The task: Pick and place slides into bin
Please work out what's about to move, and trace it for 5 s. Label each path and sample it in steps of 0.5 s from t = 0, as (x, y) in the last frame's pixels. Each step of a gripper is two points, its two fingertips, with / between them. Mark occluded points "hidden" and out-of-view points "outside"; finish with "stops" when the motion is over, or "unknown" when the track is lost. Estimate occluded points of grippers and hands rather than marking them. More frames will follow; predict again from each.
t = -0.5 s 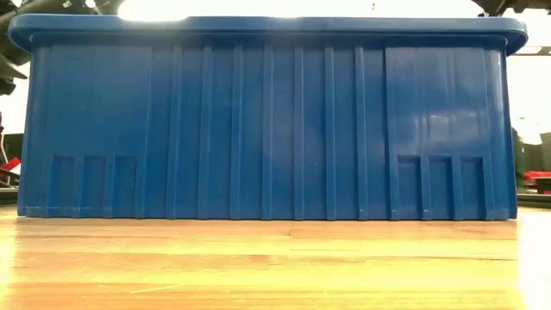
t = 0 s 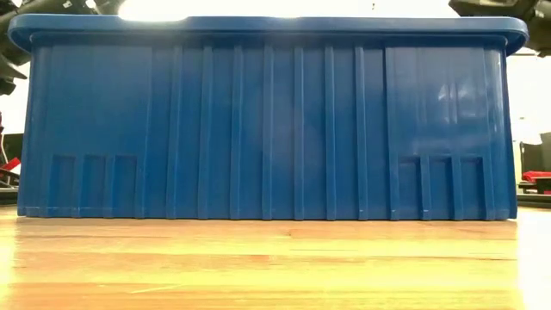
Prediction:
left gripper: (108, 90)/(138, 73) (117, 94)/(148, 77) (127, 98)/(157, 81) (146, 103)/(174, 86) (168, 110)/(193, 93) (189, 122)/(212, 109) (197, 135)/(215, 126) (198, 142)/(215, 133) stops
right gripper: (405, 77)/(430, 90) (397, 109)/(423, 120) (389, 140)/(415, 149) (385, 153)/(409, 159) (383, 159)/(405, 164) (383, 159)/(405, 164) (383, 159)/(405, 164) (383, 159)/(405, 164) (383, 159)/(405, 164) (383, 159)/(400, 164) (383, 159)/(398, 164)

